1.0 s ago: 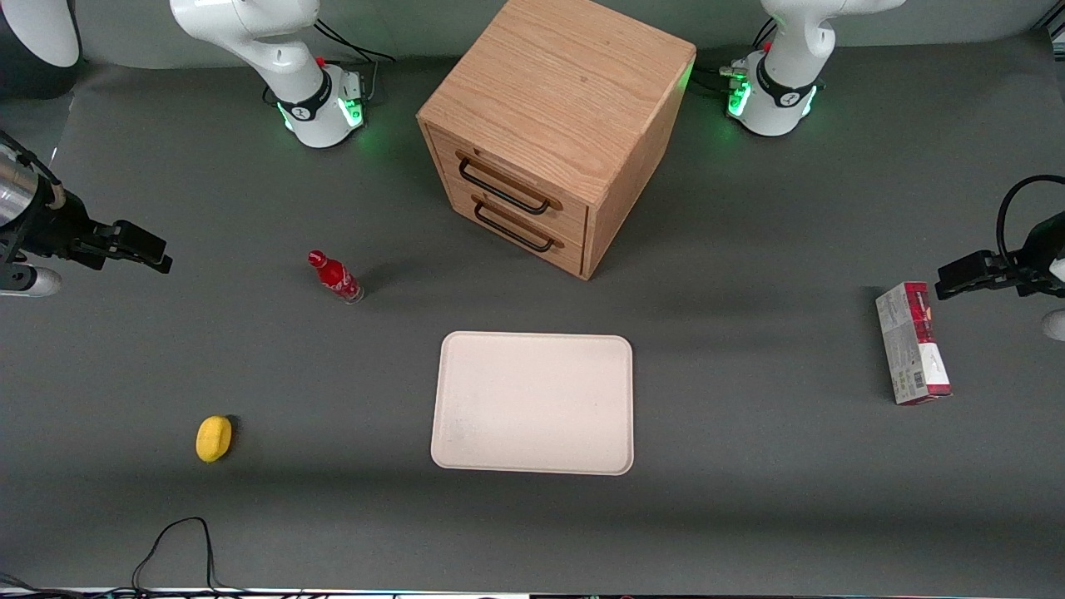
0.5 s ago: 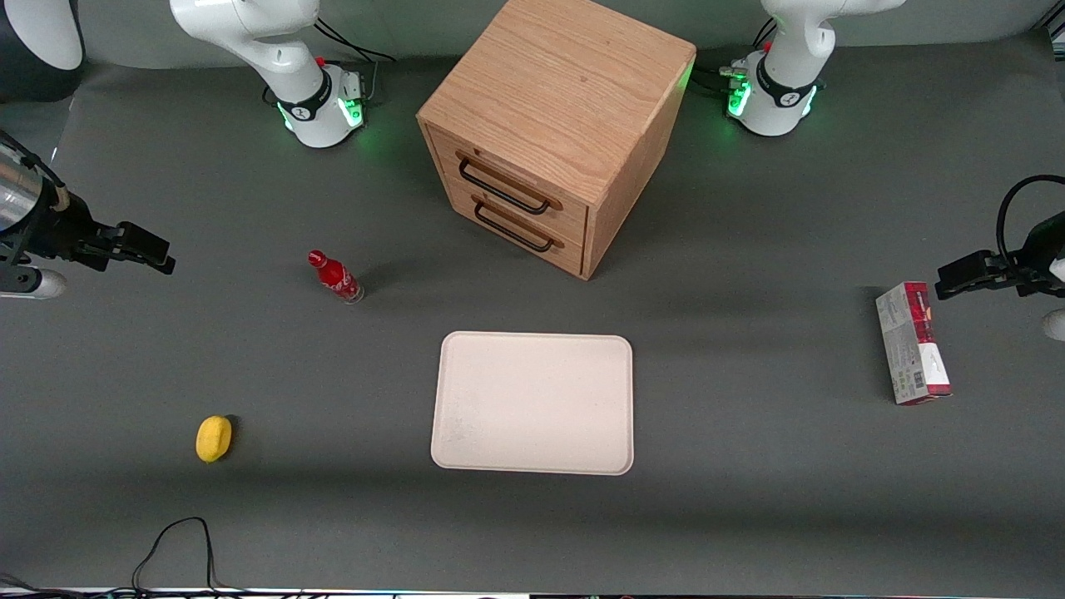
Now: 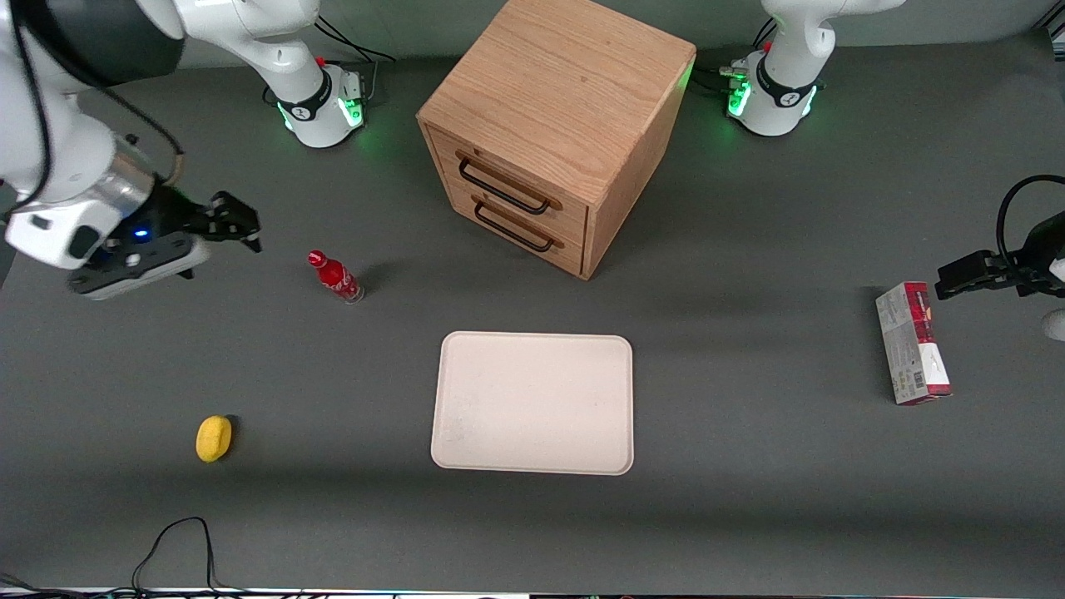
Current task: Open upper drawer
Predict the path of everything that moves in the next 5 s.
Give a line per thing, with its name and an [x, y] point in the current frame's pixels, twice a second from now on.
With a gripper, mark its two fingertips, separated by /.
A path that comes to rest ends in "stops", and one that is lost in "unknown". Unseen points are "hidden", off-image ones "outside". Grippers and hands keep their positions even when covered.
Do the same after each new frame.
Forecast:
wooden upper drawer with black handle: [543, 133] [543, 133] [543, 133] [543, 133] [543, 133] [542, 134] [534, 147] [516, 173] [493, 207] [470, 240] [464, 248]
gripper: [193, 271]/[256, 247] [362, 217]/[407, 172] [422, 210]/[449, 157] [445, 219]/[469, 169] [459, 228]/[483, 182] [475, 230]/[498, 184] [472, 243]/[494, 197] [424, 312]/[453, 267] [379, 369]/[415, 326] [359, 380]/[400, 335] [223, 361]/[281, 327]

